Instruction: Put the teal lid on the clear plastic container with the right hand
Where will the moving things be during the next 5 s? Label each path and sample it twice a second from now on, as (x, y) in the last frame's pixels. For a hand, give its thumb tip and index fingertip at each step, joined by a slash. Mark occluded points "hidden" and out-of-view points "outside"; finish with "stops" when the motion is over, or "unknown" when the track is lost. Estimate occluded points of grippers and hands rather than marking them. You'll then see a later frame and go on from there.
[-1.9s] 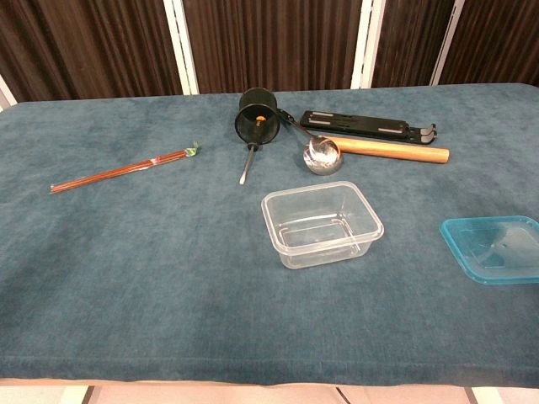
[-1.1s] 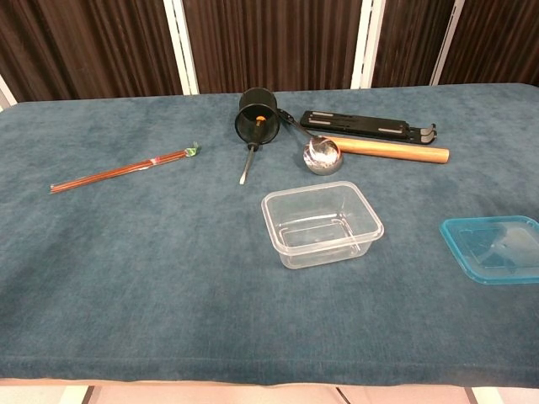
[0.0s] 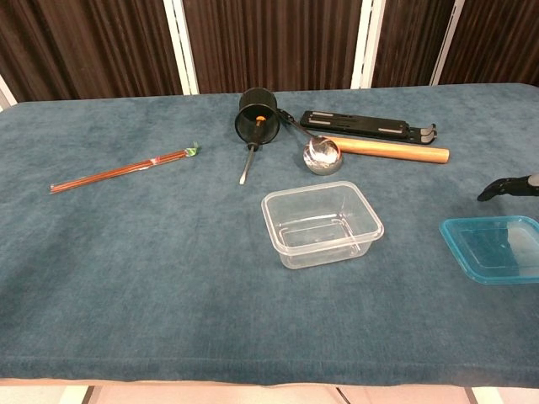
teal plastic lid: (503, 249) (503, 249) (503, 249) (503, 249) (505, 251) (505, 252) (500, 243) (490, 218) (442, 178) (365, 165) (328, 193)
right robot hand: (537, 274)/(478, 199) (537, 285)/(467, 212) (536, 287)/(461, 213) (536, 287)/(461, 214) (537, 286)/(466, 217) (536, 287)/(467, 220) (530, 277)/(465, 210) (517, 253)/(456, 183) (469, 216)/(409, 140) (394, 203)/(333, 127) (353, 228)/(297, 158)

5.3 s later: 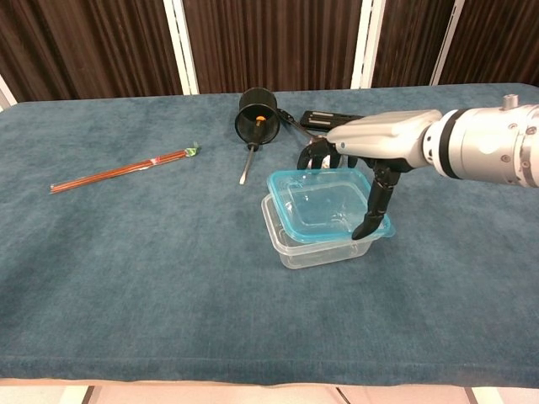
teal plastic lid: (328, 205) (327, 207) (329, 209) (329, 212) (325, 215) (323, 217) (324, 217) (326, 217) (326, 216) (325, 213) (325, 212)
right robot hand: (352, 238)/(297, 170) (351, 241)/(298, 173) (351, 243)/(300, 176) (351, 246)/(300, 178) (344, 248)/(295, 181) (341, 249)/(293, 183) (343, 251)/(295, 185) (347, 252)/(296, 186) (349, 252)/(297, 185) (358, 253)/(300, 182) (364, 245)/(305, 173)

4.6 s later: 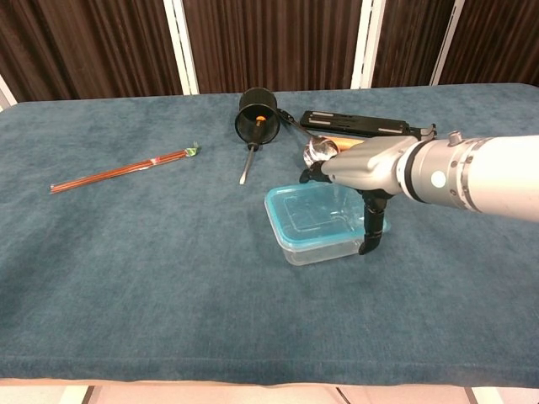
right robot hand: (360, 253)/(301, 182) (365, 243)/(306, 171) (360, 220)/(297, 151) (334, 228)/(287, 178) (330, 231)/(288, 185) (326, 233)/(288, 193) (324, 233)/(288, 196) (324, 232)/(291, 197) stops

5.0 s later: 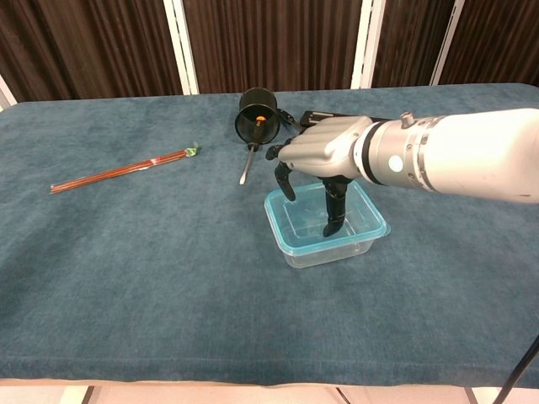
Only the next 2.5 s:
right robot hand: (324, 236)/(293, 200) (324, 237)/(293, 202) (323, 239)/(294, 203) (323, 239)/(293, 203) (353, 191)/(311, 147) outside

